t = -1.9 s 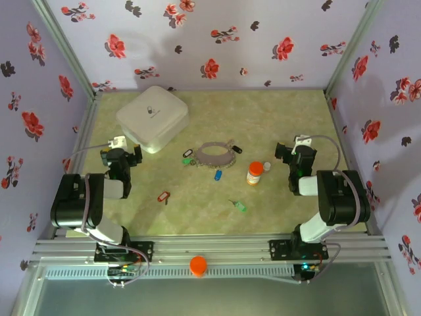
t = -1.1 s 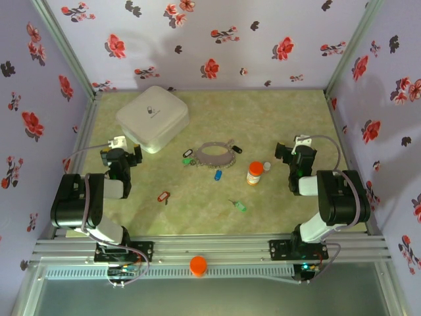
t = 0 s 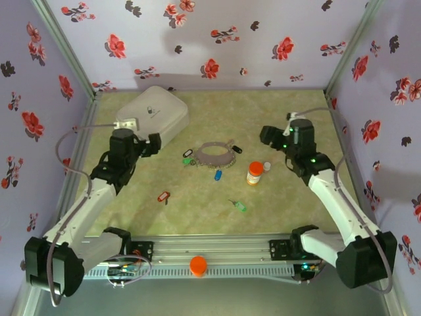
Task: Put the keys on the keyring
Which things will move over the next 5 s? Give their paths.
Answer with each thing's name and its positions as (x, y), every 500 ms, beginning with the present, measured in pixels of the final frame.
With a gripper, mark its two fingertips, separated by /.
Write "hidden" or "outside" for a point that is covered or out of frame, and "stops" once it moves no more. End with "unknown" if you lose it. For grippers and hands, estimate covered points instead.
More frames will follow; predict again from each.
large metal keyring with tags: (214, 155) (214, 155) (214, 155) (214, 155) (214, 155) (214, 155) (210, 155) (196, 163) (197, 165) (199, 165) (201, 165)
robot's left gripper: (130, 138)/(154, 135) (177, 150)/(194, 156) (197, 155)/(205, 159) (202, 158)/(207, 161) (203, 160)/(207, 162) (204, 161)/(204, 162) (201, 156)/(201, 156) (197, 145)/(197, 145) (197, 150)/(197, 150) (198, 152)/(198, 152) (199, 154)/(199, 154)
robot's right gripper: (266, 130)/(283, 135) (239, 148)/(253, 151) (246, 145)/(260, 149) (246, 146)/(261, 151) (246, 147)/(261, 151) (246, 147)/(261, 151) (247, 146)/(261, 150) (242, 148)/(255, 150) (225, 156)/(232, 157) (215, 158)/(220, 158) (211, 161)/(215, 162)

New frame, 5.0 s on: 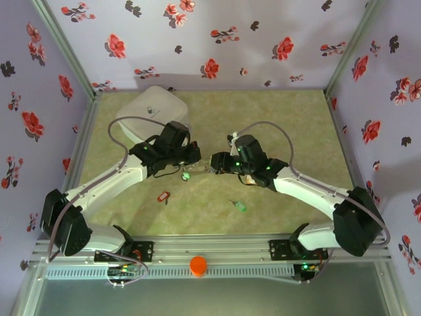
large metal keyring with tags: (201, 165) (201, 165) (201, 165) (201, 165) (201, 166) (209, 173) (206, 173) (206, 183) (205, 185) stops
robot's left gripper: (199, 154)/(199, 154) (200, 153)/(200, 153) (199, 154)/(199, 154) (199, 154)/(199, 154) (200, 154)/(200, 154) (192, 160)/(200, 157) (159, 139)/(178, 144) (190, 157)/(194, 164) (203, 168)/(203, 174) (203, 173)/(204, 177) (203, 174)/(203, 179)
robot's right gripper: (211, 161)/(215, 162) (208, 160)/(212, 161) (206, 159)/(210, 160) (206, 160)/(209, 161) (207, 160)/(208, 160) (211, 162)/(212, 162) (208, 160)/(209, 160) (208, 170)/(208, 170) (207, 172)/(207, 172) (204, 176)/(204, 176) (204, 177)/(204, 176)

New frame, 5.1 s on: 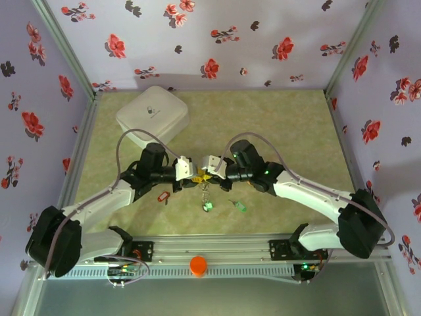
robot's right gripper: (204, 176)/(204, 176) (204, 177)/(204, 177) (206, 181)/(207, 176) stops

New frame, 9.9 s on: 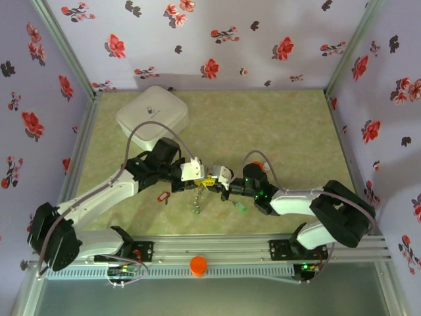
robot's right gripper: (203, 181)/(203, 181) (204, 178)/(204, 178) (204, 179)/(204, 179) (204, 181)/(204, 180) (204, 181)/(204, 179) (212, 175)/(216, 169) (234, 196)/(240, 194) (234, 199)/(240, 200) (234, 203)/(239, 204) (233, 200)/(233, 200) (230, 194)/(230, 194)

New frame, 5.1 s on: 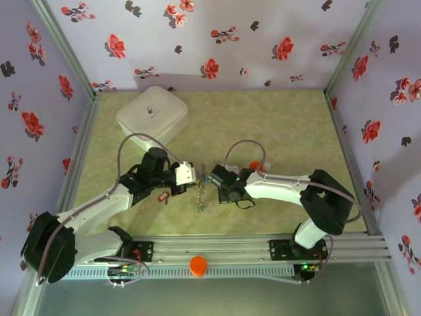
key with green tag: hidden hidden hidden hidden (216, 185) (209, 184) (204, 183) (203, 182) (204, 181) stops
robot's right gripper: (230, 194)/(230, 194) (228, 196)/(230, 196) (229, 196)/(229, 196) (230, 182)/(230, 182) (218, 181)/(218, 181) (209, 184)/(209, 183) (204, 182)/(204, 182) (203, 181)/(203, 181) (205, 179)/(205, 179) (207, 179)/(211, 175) (211, 186)/(214, 179)

